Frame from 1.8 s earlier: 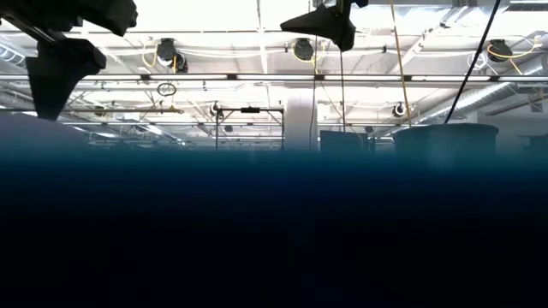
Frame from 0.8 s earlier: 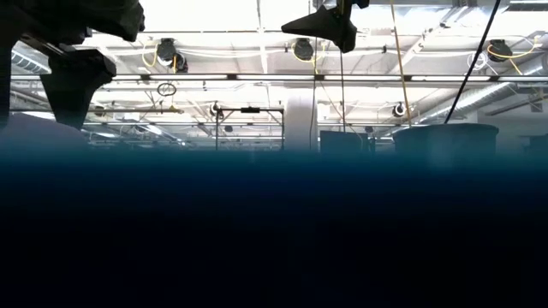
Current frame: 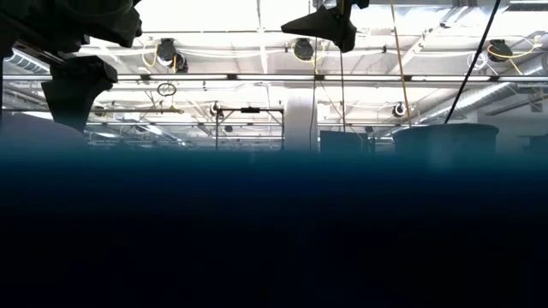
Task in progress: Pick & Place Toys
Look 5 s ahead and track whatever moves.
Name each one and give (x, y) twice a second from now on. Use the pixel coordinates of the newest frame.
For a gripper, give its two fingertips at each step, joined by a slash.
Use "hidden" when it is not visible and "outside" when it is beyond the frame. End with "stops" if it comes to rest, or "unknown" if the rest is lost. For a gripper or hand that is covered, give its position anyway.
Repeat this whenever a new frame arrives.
purple plush die: (31, 173) (31, 173) (68, 130) (161, 99) (211, 114) (223, 140) hidden hidden hidden hidden hidden
robot's left gripper: (64, 151)/outside (58, 153)/outside (90, 120)/(54, 108) (192, 60)/(190, 49) (224, 91)/(229, 86) (239, 127)/(241, 127) (241, 139)/(244, 138) (239, 152)/(244, 151) stops
robot's right gripper: outside/(284, 29) outside/(284, 29) outside/(283, 32) outside/(286, 37) (272, 8)/(286, 51) (271, 24)/(287, 62) (275, 37)/(291, 70) (276, 41)/(291, 73) stops

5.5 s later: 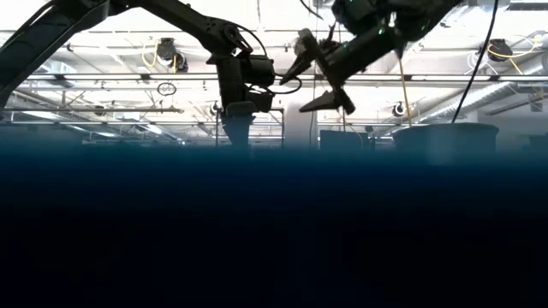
purple plush die: hidden hidden (246, 159) (247, 159) (251, 147) (253, 139) hidden hidden hidden hidden hidden
robot's left gripper: (239, 152)/(245, 150) (241, 151)/(247, 150) (248, 150)/(255, 147) (253, 148)/(260, 147) (252, 144)/(257, 143) (258, 129)/(264, 123) (256, 128)/(261, 126) (235, 124)/(241, 129) (227, 75)/(241, 65) (208, 10)/outside outside
robot's right gripper: (284, 80)/(304, 105) (278, 108)/(289, 128) (270, 122)/(274, 132) (269, 120)/(270, 122) (267, 119)/(267, 119) (265, 110)/(265, 110) (268, 125)/(268, 125) (265, 110)/(265, 110) (291, 78)/(291, 78) (314, 32)/(314, 32) outside

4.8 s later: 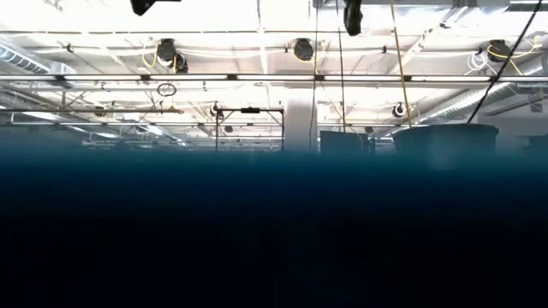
blue plastic toy: (274, 257) (274, 257) (274, 257) (274, 257) (274, 257) (274, 257) (274, 257) (244, 258) (193, 260) (135, 257) (107, 252)
robot's left gripper: (190, 3)/outside outside outside outside outside outside outside outside outside outside outside
robot's right gripper: outside outside outside outside outside outside outside/(304, 102) outside/(317, 62) outside/(348, 173) (247, 113)/(248, 159) outside/(158, 85)

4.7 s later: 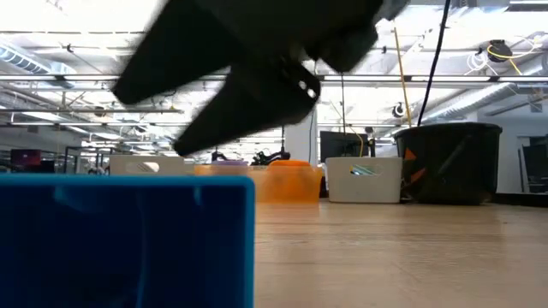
blue plastic toy: (107, 252) (107, 252) (111, 252) (56, 240) (60, 234) stops
robot's left gripper: outside outside outside outside outside outside outside (136, 69)/(23, 41) (128, 126)/(13, 110) (140, 127)/(47, 106) (175, 136)/(30, 120)
robot's right gripper: (168, 92)/(207, 143) outside/(166, 81) (114, 84)/(169, 156) (155, 178)/(200, 185) (157, 103)/(195, 132) (301, 45)/(303, 78) (405, 34)/(386, 77) (523, 55)/(462, 102) (530, 54)/(464, 99) (500, 58)/(448, 95) (483, 58)/(439, 93)

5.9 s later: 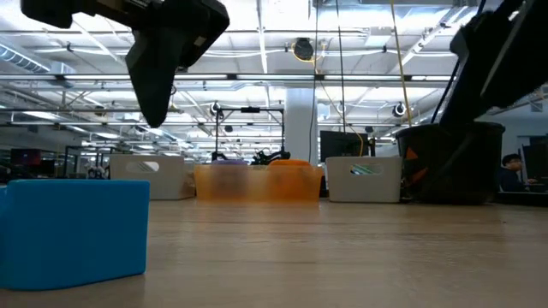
blue plastic toy: (60, 234) (76, 232) (92, 230) (111, 229) (155, 231) (181, 233) (180, 234) (180, 234) (180, 234) (181, 234) (186, 230)
robot's left gripper: (159, 112)/outside (143, 169)/outside (150, 199)/outside (135, 198)/(57, 196) (136, 195)/(73, 191) (93, 176)/(91, 175) outside outside (48, 111)/outside (131, 162)/(144, 71) (157, 183)/(179, 83)
robot's right gripper: (479, 83)/(442, 111) (476, 97)/(443, 127) (471, 89)/(439, 124) (464, 90)/(435, 124) (464, 91)/(435, 124) (464, 90)/(435, 124) (464, 90)/(435, 124) (542, 65)/(474, 114) (489, 47)/(448, 97) (420, 52)/(403, 95) (411, 46)/(396, 92)

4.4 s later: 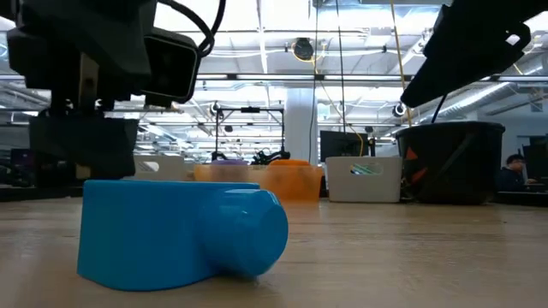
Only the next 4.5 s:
blue plastic toy: (180, 234) (185, 231) (191, 228) hidden hidden hidden hidden hidden hidden hidden
robot's left gripper: (119, 159)/(130, 61) (149, 186)/(170, 90) (181, 199)/(208, 87) (197, 159)/(199, 152) outside outside outside outside outside outside
robot's right gripper: (427, 54)/(409, 97) (411, 47)/(397, 92) (410, 45)/(396, 91) (409, 44)/(397, 92) outside/(352, 22) outside outside outside outside outside

